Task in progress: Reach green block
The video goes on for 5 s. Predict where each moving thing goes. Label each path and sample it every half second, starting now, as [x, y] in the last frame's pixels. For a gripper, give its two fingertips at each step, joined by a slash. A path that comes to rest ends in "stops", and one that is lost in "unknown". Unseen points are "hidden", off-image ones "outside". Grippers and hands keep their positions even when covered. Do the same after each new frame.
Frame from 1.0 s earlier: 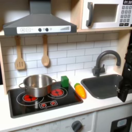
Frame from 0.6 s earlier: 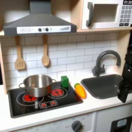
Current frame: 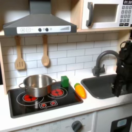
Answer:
gripper: [117, 96]/[129, 93] [108, 90]/[119, 87] [101, 84]/[112, 81] [92, 80]/[102, 77] [82, 78]/[92, 75] [74, 76]/[84, 74] [70, 75]/[79, 73] [65, 74]/[75, 73] [62, 75]/[71, 73] [60, 77]/[70, 75] [60, 81]/[69, 79]

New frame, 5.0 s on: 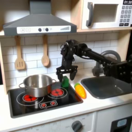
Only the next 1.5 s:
gripper: [60, 81]/[69, 79] [59, 82]/[68, 81] [58, 83]/[67, 82] [60, 84]/[69, 82]

